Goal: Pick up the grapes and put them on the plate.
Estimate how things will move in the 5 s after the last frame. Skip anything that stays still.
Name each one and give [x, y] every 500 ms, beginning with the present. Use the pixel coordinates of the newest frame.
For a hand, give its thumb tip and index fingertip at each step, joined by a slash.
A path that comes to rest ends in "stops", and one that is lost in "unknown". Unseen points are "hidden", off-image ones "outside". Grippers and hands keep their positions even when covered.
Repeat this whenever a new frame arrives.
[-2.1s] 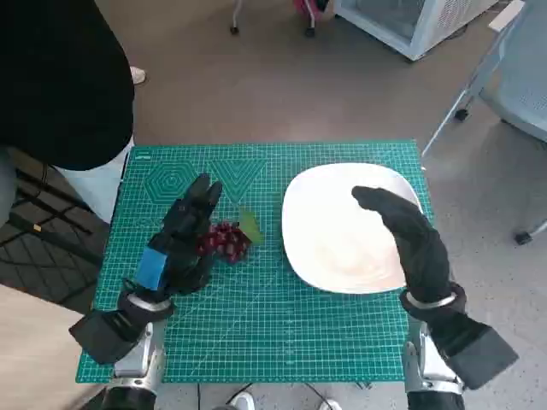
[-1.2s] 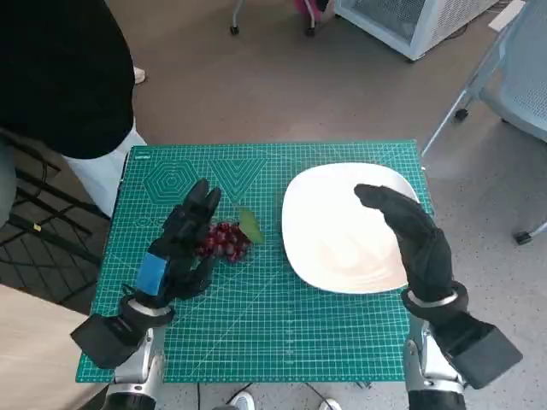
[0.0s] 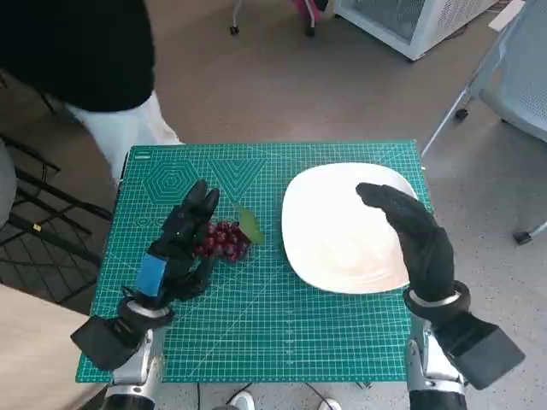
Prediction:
bunch of red grapes with green leaf: [216, 238] [216, 238] [216, 238] [216, 238] [216, 238] [217, 233] [218, 229] [219, 226] [218, 226] [218, 226] [216, 230]
left black-gloved robot hand: [214, 255]/[216, 190] [217, 252]/[203, 173] [219, 252]/[209, 171] [225, 252]/[220, 173] [232, 248]/[235, 184] [236, 243]/[233, 191] [237, 238]/[235, 192] [238, 235]/[237, 190] [238, 233]/[237, 194] [237, 231]/[235, 198] [234, 233]/[233, 202]
right black-gloved robot hand: [391, 220]/[358, 189] [392, 220]/[359, 188] [395, 219]/[361, 187] [397, 218]/[364, 186] [401, 218]/[368, 185] [404, 218]/[372, 184] stops
person's bare hand: outside outside outside [206, 33]/[214, 44] [234, 44]/[238, 52] [256, 46]/[259, 55] [268, 50]/[268, 59] [271, 51]/[272, 61] [270, 50]/[271, 60] stops

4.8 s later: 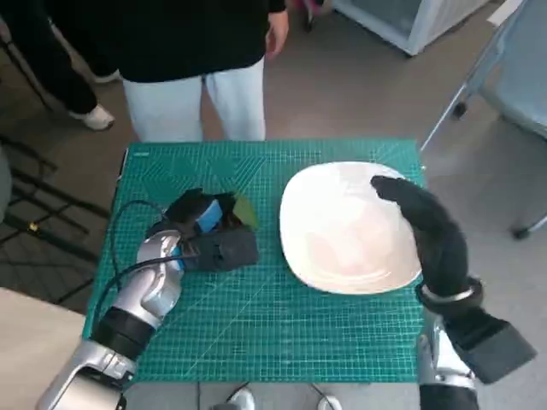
bunch of red grapes with green leaf: [216, 230] [216, 231] [215, 232] [216, 230] [217, 219] [224, 208] [257, 201] [304, 202] [335, 207] [365, 213] [365, 215]
left black-gloved robot hand: [235, 232]/[233, 200] [233, 233]/[232, 206] [232, 233]/[230, 208] [233, 230]/[231, 203] [236, 219]/[232, 186] [245, 209]/[244, 168] [278, 205]/[280, 160] [325, 207]/[331, 165] [356, 214]/[366, 174] [387, 221]/[401, 183] [386, 224]/[395, 180]
right black-gloved robot hand: [406, 215]/[373, 181] [405, 216]/[372, 182] [404, 215]/[372, 181] [404, 215]/[372, 181] [406, 213]/[373, 179] [409, 212]/[376, 178] [417, 213]/[386, 178] [428, 216]/[399, 179] [435, 218]/[406, 181] [442, 221]/[414, 183] [441, 221]/[412, 182]

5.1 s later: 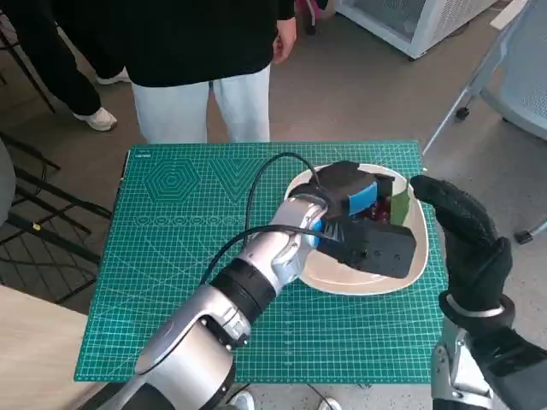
bunch of red grapes with green leaf: [365, 215] [363, 229] stops
left black-gloved robot hand: [385, 225]/[394, 179] [389, 228]/[396, 189] [382, 221]/[394, 174] [376, 214]/[393, 159] [329, 190]/[338, 109] [266, 186]/[256, 120] [245, 202]/[237, 134] [233, 210]/[227, 142] [224, 217]/[218, 148] [214, 223]/[209, 155] [211, 227]/[209, 159]
right black-gloved robot hand: [441, 220]/[412, 182] [439, 220]/[410, 183] [437, 221]/[408, 184] [434, 221]/[405, 184] [438, 220]/[409, 184] [436, 216]/[407, 178] [434, 214]/[405, 176] stops
person's bare hand: [274, 53]/[275, 63] [274, 53]/[275, 63] [273, 53]/[274, 63] [272, 52]/[273, 62] [270, 53]/[271, 63] [271, 55]/[273, 65] [254, 57]/[257, 67] [239, 56]/[242, 67] [224, 55]/[228, 66] [214, 55]/[218, 66] [210, 56]/[215, 67]

